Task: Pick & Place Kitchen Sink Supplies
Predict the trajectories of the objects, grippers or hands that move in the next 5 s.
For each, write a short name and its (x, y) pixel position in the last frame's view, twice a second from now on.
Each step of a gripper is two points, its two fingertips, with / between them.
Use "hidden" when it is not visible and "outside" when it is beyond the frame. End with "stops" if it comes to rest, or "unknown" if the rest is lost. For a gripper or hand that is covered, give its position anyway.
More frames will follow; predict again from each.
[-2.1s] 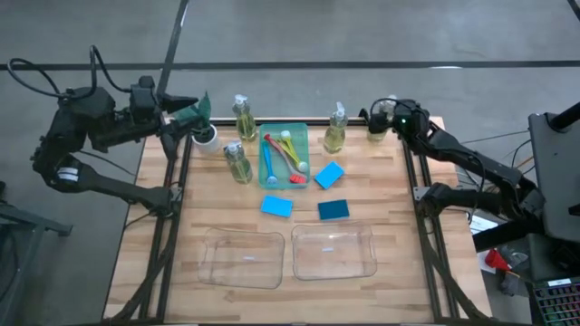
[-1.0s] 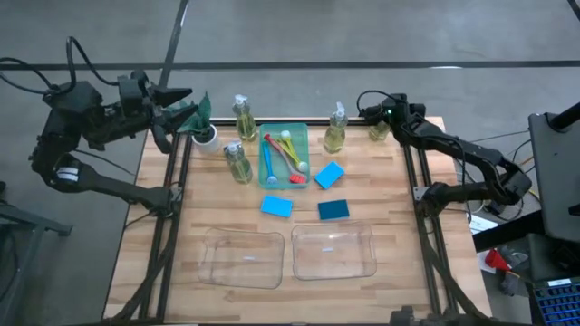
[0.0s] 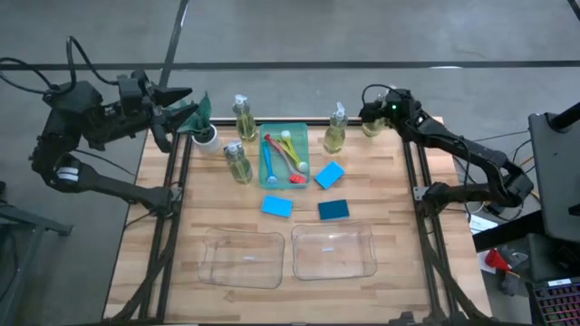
yellow soap pump bottle: (379, 115) (378, 122) (372, 144) (361, 181) (336, 216) (310, 232) (303, 235) (304, 237) (305, 238) stops
robot's left gripper: (194, 91)/(201, 105) (203, 96)/(210, 108) (223, 105)/(230, 116) (239, 114)/(247, 122) (248, 123)/(255, 132) (247, 126)/(252, 135) stops
robot's right gripper: (375, 102)/(387, 101) (376, 104)/(387, 103) (367, 127)/(374, 120) (356, 176)/(358, 164) (331, 226)/(333, 211) (298, 238)/(300, 223) (290, 238)/(293, 223) (294, 243)/(298, 223) (299, 240)/(304, 218) (308, 182)/(321, 164) (327, 144)/(347, 130)

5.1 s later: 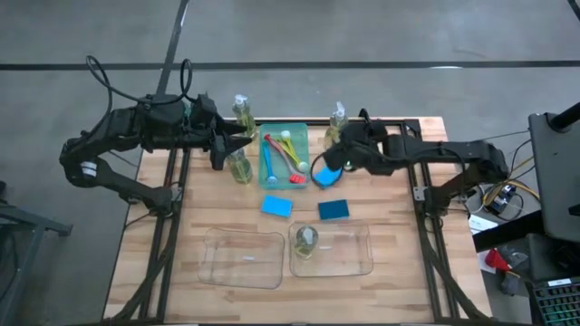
robot's right gripper: (333, 140)/(352, 128) (332, 145)/(345, 133) (336, 143)/(346, 136) (338, 125)/(352, 116) (332, 120)/(345, 111) (328, 120)/(339, 111) (326, 122)/(340, 111) (327, 120)/(341, 108) (322, 123)/(336, 111) (325, 120)/(336, 112) (328, 111)/(339, 101)

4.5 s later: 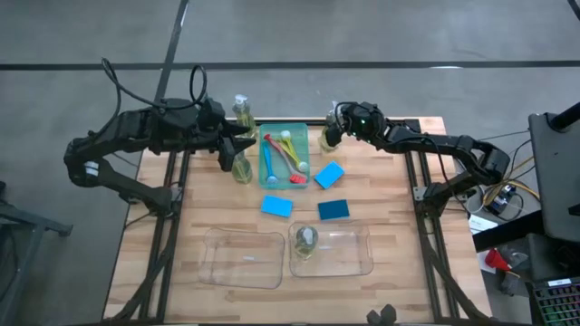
yellow soap pump bottle: (330, 130) (333, 130) (338, 140) (344, 189) (347, 223) (343, 228) (340, 233) (340, 238) stops
robot's left gripper: (249, 130)/(255, 140) (249, 130)/(255, 140) (249, 132)/(254, 142) (249, 132)/(255, 142) (249, 132)/(255, 142) (249, 133)/(254, 143) (248, 134)/(254, 144) (249, 135)/(254, 146) (249, 135)/(255, 146) (238, 142)/(246, 152) (224, 151)/(236, 165)
robot's right gripper: (325, 120)/(336, 112) (328, 111)/(339, 101) (329, 130)/(338, 117) (338, 184)/(344, 170) (340, 216)/(348, 201) (334, 228)/(345, 213) (331, 231)/(343, 217) (335, 243)/(344, 227) (331, 244)/(342, 223) (324, 215)/(338, 195) (322, 189)/(338, 170)

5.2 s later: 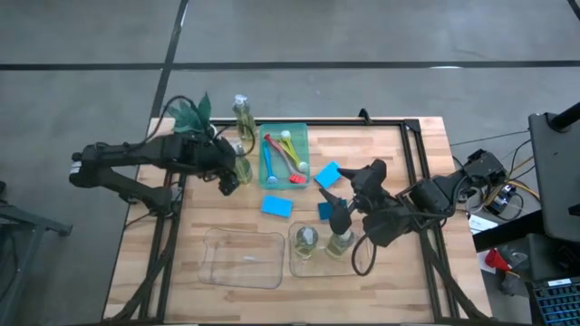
yellow soap pump bottle: (237, 163) (237, 163) (237, 163) (239, 163) (240, 163) (241, 163) (247, 160) (259, 161) (272, 173) (306, 197) (331, 217)
robot's left gripper: (221, 158)/(234, 174) (224, 166)/(234, 181) (222, 164)/(234, 177) (224, 154)/(238, 166) (229, 150)/(244, 161) (238, 153)/(248, 161) (247, 150)/(255, 158) (252, 139)/(258, 148) (265, 149)/(264, 163) (310, 188)/(308, 207) (337, 206)/(336, 224)
robot's right gripper: (321, 188)/(337, 170) (325, 175)/(342, 156) (329, 156)/(347, 138) (331, 146)/(350, 127) (331, 144)/(350, 125) (331, 144)/(350, 125) (331, 143)/(350, 124) (333, 141)/(352, 123) (334, 141)/(353, 122) (356, 128)/(373, 110) (354, 181)/(353, 159)

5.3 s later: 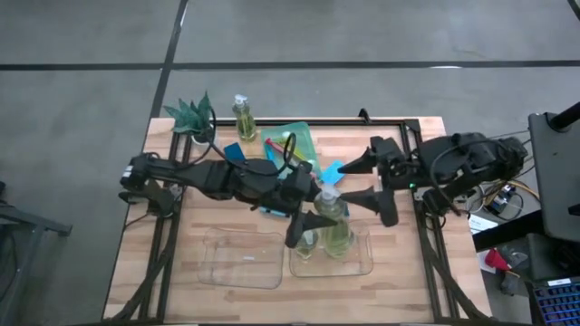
yellow soap pump bottle: (333, 221) (327, 222) (325, 220) (324, 219) (324, 219) (324, 219) (331, 219) (348, 229) (362, 245) (362, 254) (358, 250)
robot's left gripper: (335, 203)/(335, 221) (330, 202)/(330, 220) (328, 202)/(327, 220) (327, 202)/(326, 220) (327, 203)/(326, 220) (327, 201)/(327, 221) (321, 181)/(321, 207) (291, 148)/(291, 175) (283, 138)/(285, 166) stops
robot's right gripper: (340, 197)/(339, 173) (325, 198)/(325, 173) (334, 199)/(332, 174) (315, 212)/(314, 186) (313, 206)/(313, 192) (316, 201)/(316, 193) (323, 198)/(322, 189) (339, 207)/(338, 198) (363, 222)/(364, 213) (356, 236)/(359, 228) (352, 237)/(356, 229)

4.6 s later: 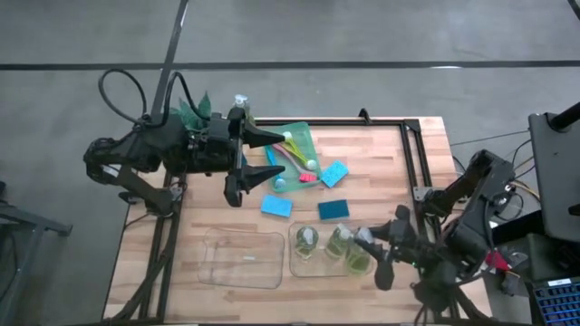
yellow soap pump bottle: (360, 253) (357, 250) (351, 252) (347, 257) (344, 258) stops
robot's left gripper: (283, 137)/(285, 165) (283, 136)/(285, 164) (283, 136)/(286, 163) (283, 137)/(286, 163) (282, 135)/(286, 161) (265, 127)/(277, 148) (246, 111)/(263, 124) (236, 128)/(253, 136) (233, 119)/(250, 128) (226, 107)/(242, 113) (233, 101)/(248, 108)
robot's right gripper: (355, 237)/(358, 229) (352, 235)/(356, 228) (350, 238)/(354, 231) (348, 250)/(352, 240) (351, 245)/(356, 231) (373, 178)/(382, 166) (377, 148)/(386, 138) (390, 138)/(396, 128) (396, 113)/(403, 106) (396, 99)/(402, 93) (392, 101)/(396, 97)

